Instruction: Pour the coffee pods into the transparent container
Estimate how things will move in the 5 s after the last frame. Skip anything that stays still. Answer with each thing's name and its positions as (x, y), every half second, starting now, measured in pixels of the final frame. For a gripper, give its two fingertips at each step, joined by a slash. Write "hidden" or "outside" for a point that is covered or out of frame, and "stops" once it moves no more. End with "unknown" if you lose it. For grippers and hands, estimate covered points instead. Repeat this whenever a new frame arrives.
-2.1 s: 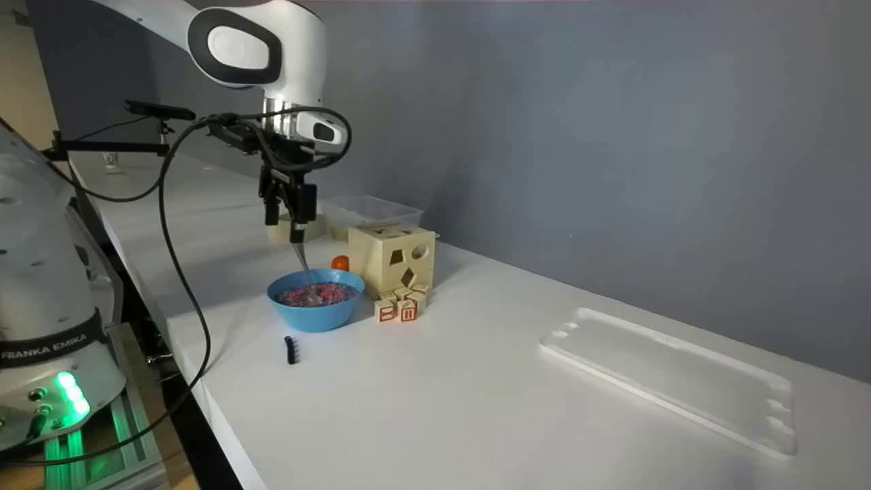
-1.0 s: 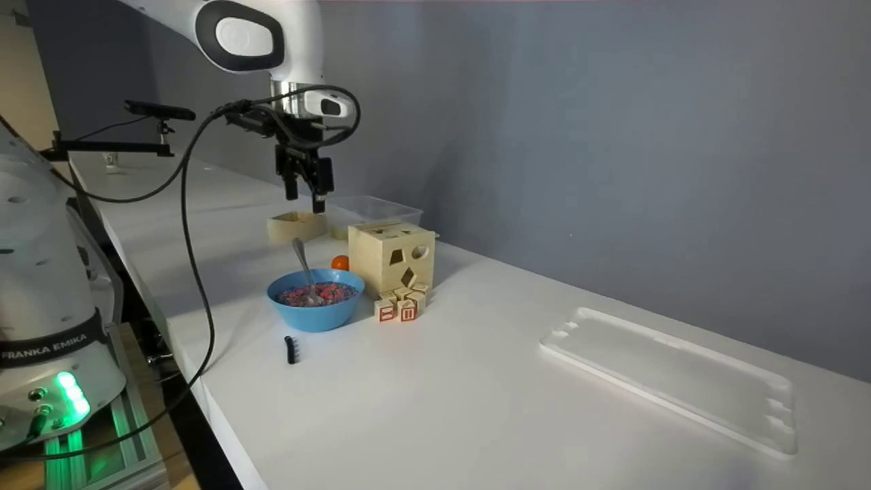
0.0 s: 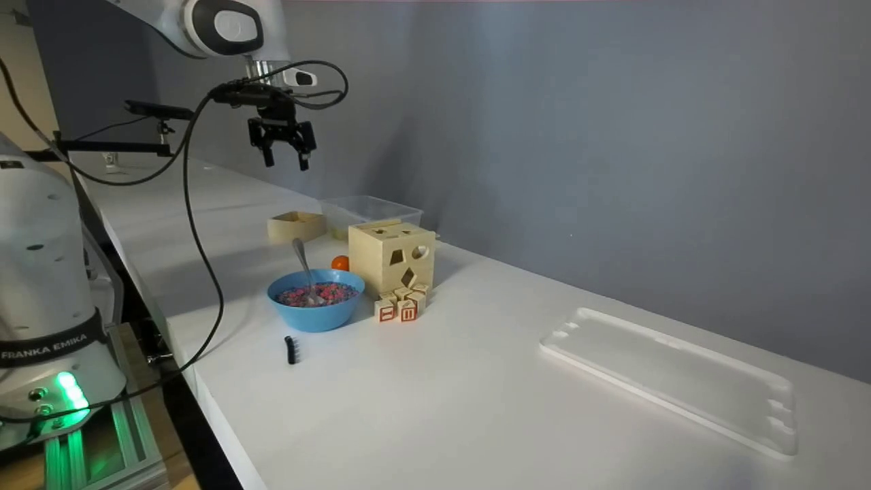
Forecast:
small open wooden box: (297, 227) (297, 227) (297, 227) (297, 227) (297, 227) (297, 227) (297, 227) (296, 227) (292, 221) (287, 215) (284, 203)
gripper: (305, 169)/(273, 166) (256, 176)/(232, 165) (245, 185)/(223, 177) (255, 197)/(244, 191) (276, 212)/(277, 207) (283, 215)/(288, 212) (283, 218)/(288, 212) (279, 226)/(283, 221) (281, 226)/(283, 224) (278, 215)/(279, 214) (276, 202)/(276, 202)

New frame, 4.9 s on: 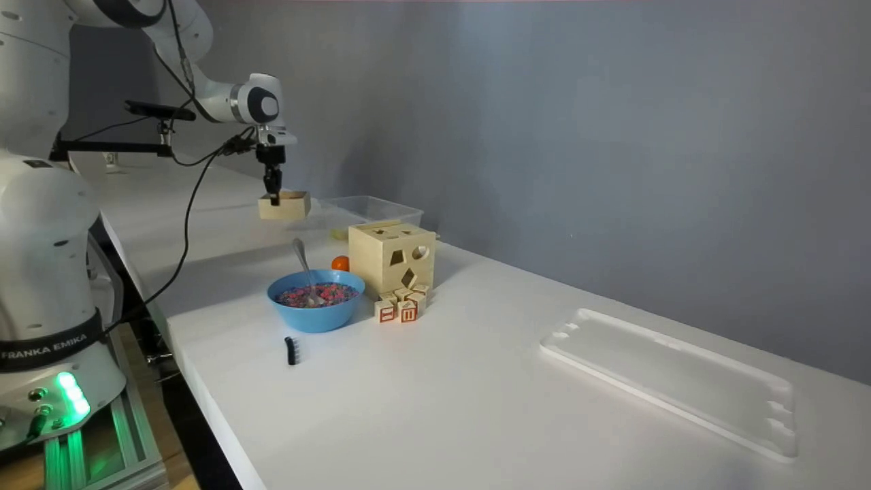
small open wooden box: (284, 206) (281, 194) (284, 185) (313, 190) (331, 176) (333, 169) (320, 163) (324, 154) (331, 146) (336, 139) (338, 140)
yellow coffee pod: hidden hidden hidden (313, 181) (333, 165) hidden hidden hidden hidden hidden hidden
red coffee pod: hidden hidden hidden (324, 190) (338, 178) (342, 171) hidden hidden hidden hidden hidden
gripper: (276, 204)/(277, 203) (273, 195)/(273, 195) (276, 182)/(277, 181) (299, 191)/(300, 190) (315, 178)/(317, 177) (315, 169)/(316, 168) (306, 165)/(307, 164) (322, 161)/(323, 160) (331, 157)/(333, 156) (323, 140)/(325, 140) (325, 134)/(327, 134)

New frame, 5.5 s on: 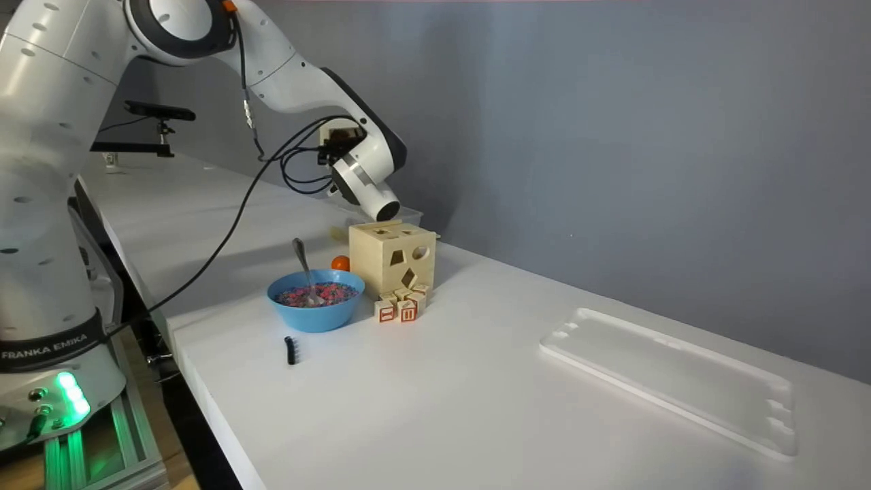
small open wooden box: (339, 140) (325, 150) (316, 159) (309, 162) (339, 181) (360, 186) (381, 192) (389, 202) (398, 209) (396, 216) (393, 218)
gripper: (324, 144)/(326, 144) (314, 147)/(315, 146) (301, 158)/(302, 158) (293, 158)/(294, 158) (319, 176)/(320, 175) (346, 180)/(348, 179) (352, 184)/(355, 184) (362, 194)/(365, 194) (369, 208)/(371, 207) stops

